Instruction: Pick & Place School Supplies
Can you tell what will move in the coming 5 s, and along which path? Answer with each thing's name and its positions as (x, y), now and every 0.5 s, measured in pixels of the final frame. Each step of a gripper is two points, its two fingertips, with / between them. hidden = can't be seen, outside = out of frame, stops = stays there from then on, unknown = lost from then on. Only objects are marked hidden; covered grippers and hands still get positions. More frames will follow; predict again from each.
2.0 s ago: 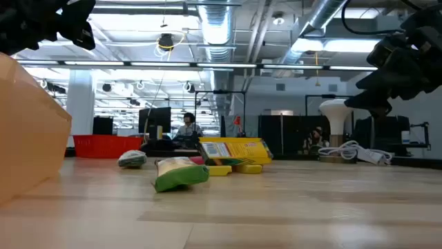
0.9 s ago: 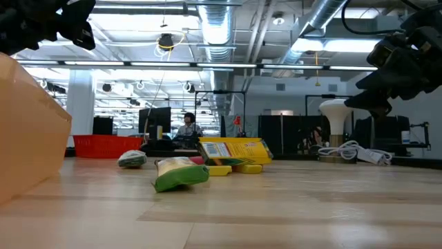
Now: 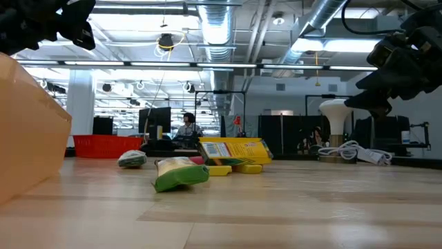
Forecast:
robot's left gripper: (95, 1)/outside (95, 1)/outside outside outside (120, 14)/(113, 0) (122, 8)/outside outside (178, 44)/(177, 35) (155, 95)/(142, 94) (140, 135)/(124, 136) (144, 141)/(117, 143)
robot's right gripper: (355, 88)/(345, 105) (355, 88)/(345, 105) (355, 88)/(345, 105) (352, 95)/(340, 104) (356, 83)/(339, 87) (343, 3)/(335, 25) outside outside outside outside outside

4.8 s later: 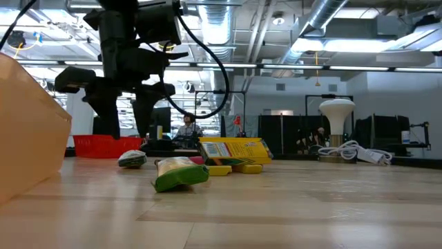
small green and yellow packet: (132, 159) (135, 158) (144, 146) hidden hidden hidden hidden hidden hidden hidden hidden
robot's left gripper: (143, 137)/(119, 139) (139, 161)/(114, 164) (141, 160)/(137, 161) (136, 83)/(133, 80) outside outside outside (146, 17)/outside (187, 80)/(170, 72) (189, 109)/(162, 107) (197, 137)/(160, 138)

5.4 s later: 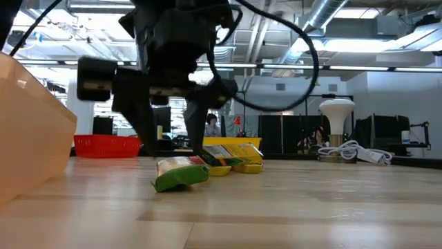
yellow packet with green end: (180, 174) (190, 170) (216, 121) hidden hidden hidden hidden hidden hidden hidden hidden
robot's left gripper: (196, 155)/(157, 157) (180, 182)/(159, 184) (201, 138)/(192, 140) (147, 65)/(137, 63) outside outside outside (179, 75)/(180, 59) (229, 111)/(237, 97) (225, 130)/(233, 117) (224, 158)/(232, 148)

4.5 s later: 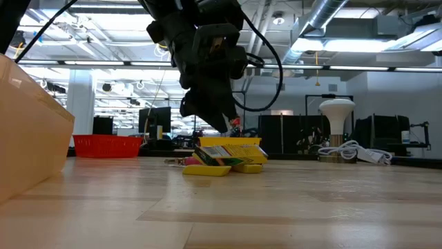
yellow crayon box: (230, 155) (234, 156) (238, 157) (244, 131) (164, 57) (71, 27) (3, 48) hidden hidden hidden hidden
robot's left gripper: (225, 130)/(233, 117) (224, 158)/(232, 148) (238, 165)/(242, 161) (247, 129)/(248, 128) (196, 58)/(196, 56) (32, 13)/(30, 10) outside outside (142, 24)/(141, 4) (185, 41)/(189, 29) (182, 48)/(186, 39)
robot's right gripper: outside outside outside outside outside outside outside outside outside outside (246, 43)/(245, 60)

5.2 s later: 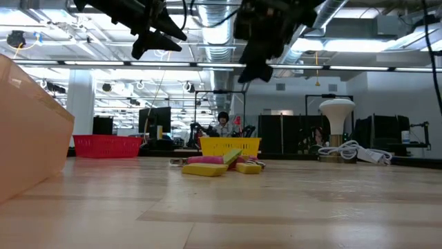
pink-handled hole punch: (247, 163) (247, 163) (247, 163) (247, 163) (247, 162) (248, 162) (249, 162) (248, 152) (244, 127) (240, 102) (238, 93)
robot's left gripper: (182, 49)/(186, 40) (176, 59)/(180, 51) (177, 58)/(180, 50) (175, 60)/(179, 52) (175, 61)/(178, 53) (174, 62)/(177, 55) (172, 65)/(176, 58) stops
robot's right gripper: (241, 65)/(240, 83) (208, 95)/(214, 109) (221, 113)/(232, 125) (245, 129)/(256, 136) (250, 146)/(263, 151) (248, 150)/(261, 155) (245, 155)/(259, 160) (247, 169)/(256, 172) (241, 157)/(243, 158) (239, 113)/(240, 115) (238, 87)/(239, 88)

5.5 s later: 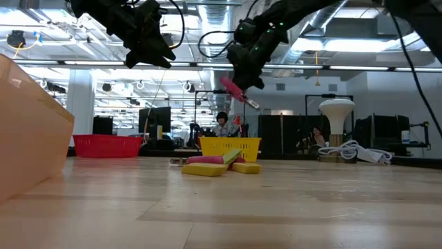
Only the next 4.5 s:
pink-handled hole punch: (238, 93) (233, 108) (229, 120) (226, 122) (223, 125) (216, 132) (212, 137) stops
robot's right gripper: (228, 94)/(229, 95) (215, 110)/(216, 110) (220, 120)/(220, 121) (223, 121)/(223, 121) (221, 120)/(221, 121) (219, 119)/(221, 121) (220, 117)/(221, 120) (211, 112)/(214, 117) (201, 107)/(204, 111) (212, 121)/(218, 125)

